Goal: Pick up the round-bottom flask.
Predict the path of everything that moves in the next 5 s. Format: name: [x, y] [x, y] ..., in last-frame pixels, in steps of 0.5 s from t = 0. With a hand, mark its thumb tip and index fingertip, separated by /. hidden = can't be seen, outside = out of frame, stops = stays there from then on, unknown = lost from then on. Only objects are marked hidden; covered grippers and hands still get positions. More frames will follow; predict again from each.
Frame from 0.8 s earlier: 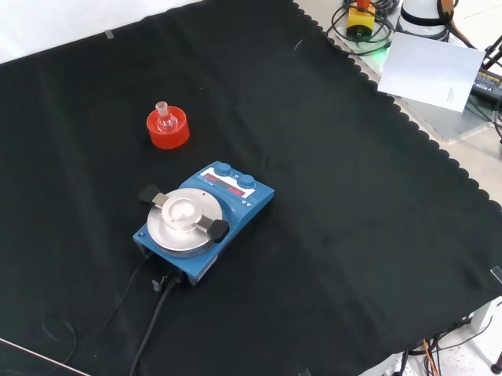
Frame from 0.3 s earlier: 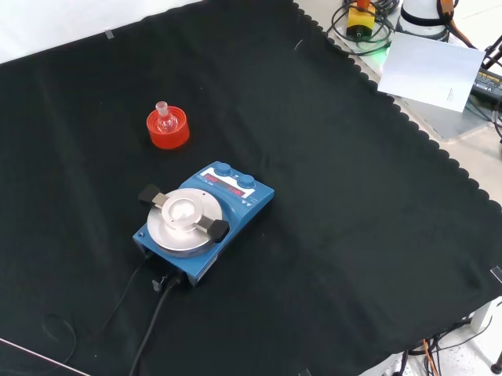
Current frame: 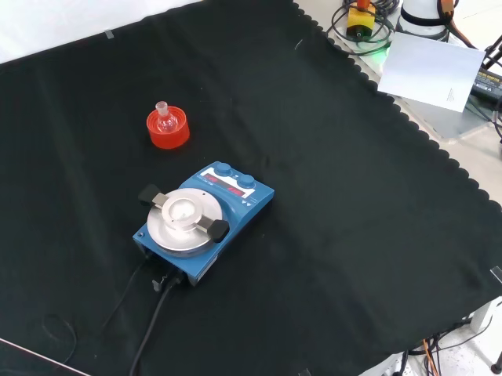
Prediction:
white five-fingered robot hand: outside outside outside outside outside [191, 41]/[151, 27] [180, 76]/[143, 65] [177, 89]/[140, 79] [174, 101]/[137, 92] [171, 111]/[135, 104] [171, 114]/[139, 107]

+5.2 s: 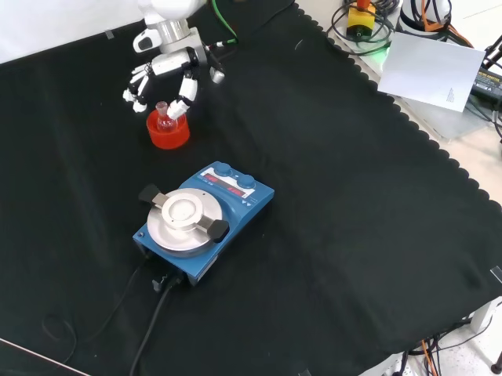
white five-fingered robot hand: [171, 115]/[140, 109] [171, 114]/[148, 110] [169, 110]/[154, 105] [167, 105]/[159, 100] [166, 96]/[158, 90] [169, 102]/[148, 95] [170, 113]/[145, 107] [169, 124]/[143, 119] [168, 132]/[143, 129] [168, 133]/[151, 129] [168, 127]/[152, 123]

